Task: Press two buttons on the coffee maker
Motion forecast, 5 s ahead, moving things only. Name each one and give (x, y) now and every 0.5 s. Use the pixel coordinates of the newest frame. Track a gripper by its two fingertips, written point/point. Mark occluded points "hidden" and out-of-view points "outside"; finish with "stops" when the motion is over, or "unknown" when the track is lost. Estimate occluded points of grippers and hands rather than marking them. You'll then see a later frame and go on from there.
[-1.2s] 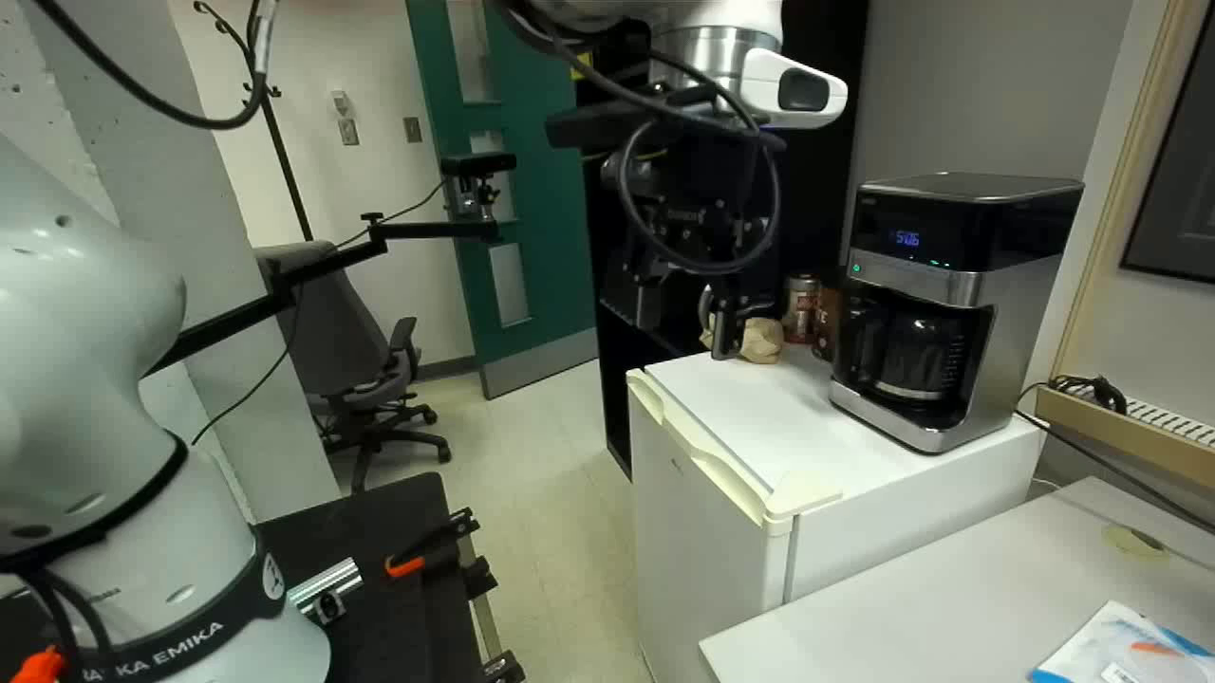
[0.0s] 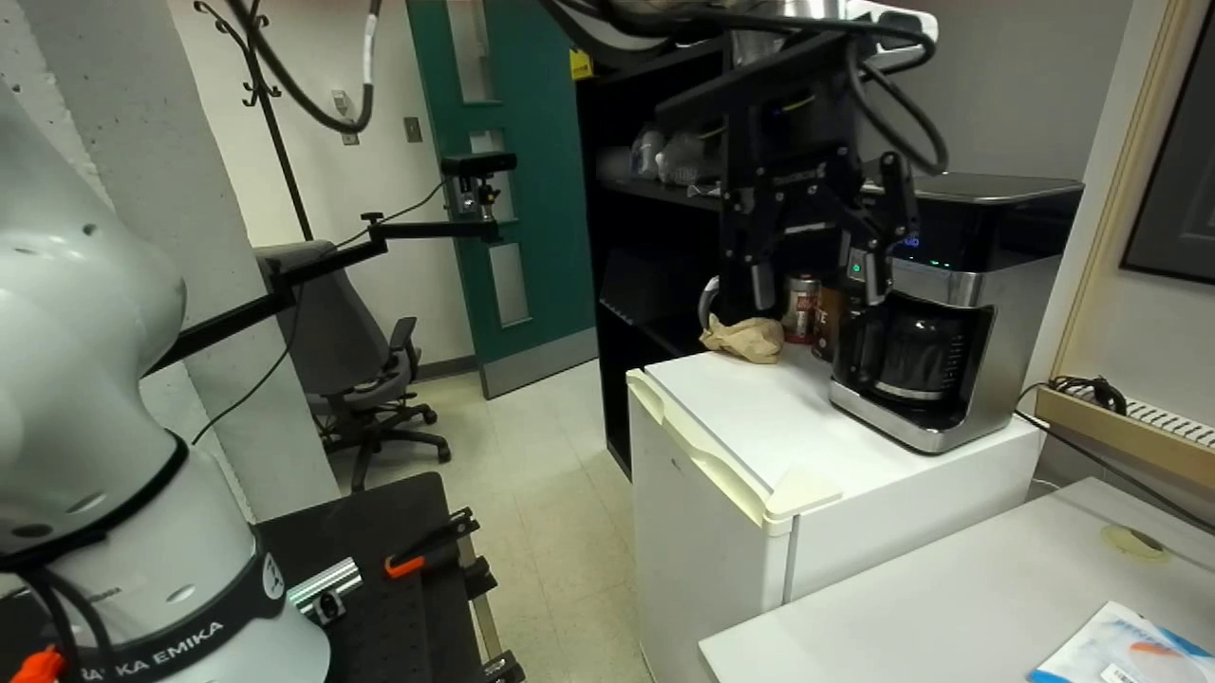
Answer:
gripper: (875, 305)/(772, 310) (932, 296)/(885, 307) (934, 287)/(933, 287) (931, 288)/(930, 288) (929, 283)/(928, 283) (931, 287)/(930, 287) (935, 285)/(935, 285) (936, 285)/(936, 285) (936, 283)/(936, 283) (936, 281)/(935, 282) (941, 252)/(940, 252)

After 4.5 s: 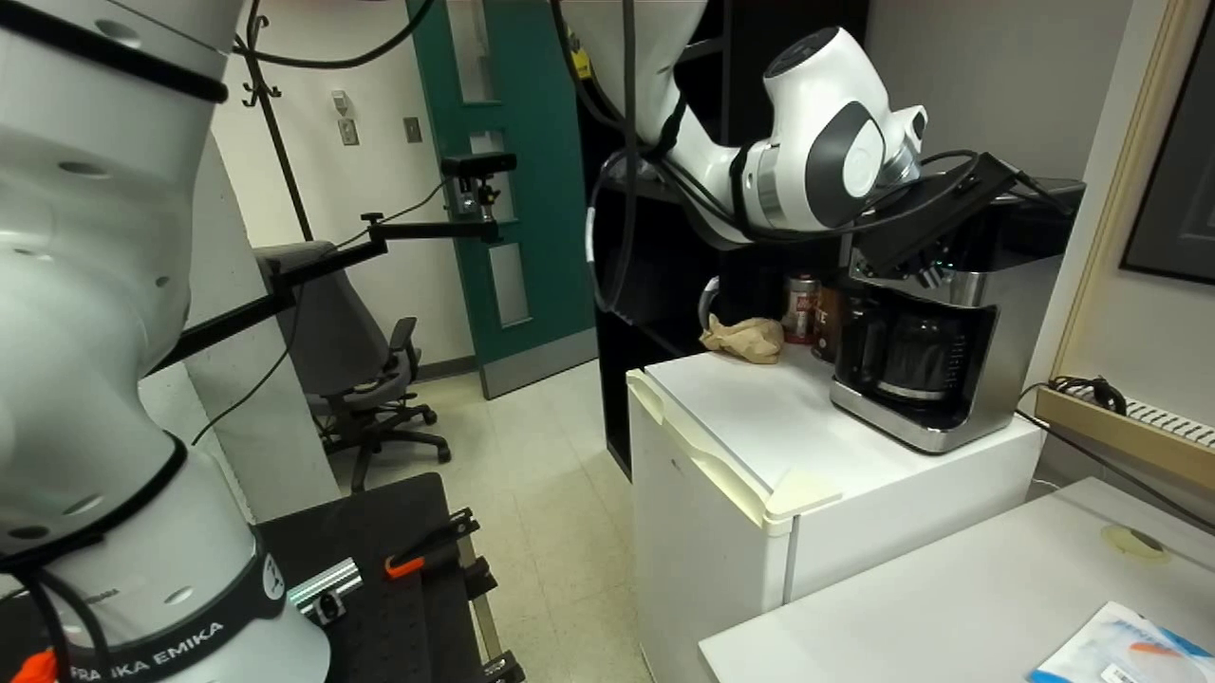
gripper: (936, 281)/(935, 281) (941, 251)/(940, 251) (932, 247)/(931, 247) (887, 268)/(887, 268) (862, 264)/(862, 265) (843, 267)/(843, 268) (849, 268)/(849, 269) (851, 270)/(851, 270) (853, 270)/(853, 270) (854, 270)/(854, 270) (863, 274)/(862, 274)

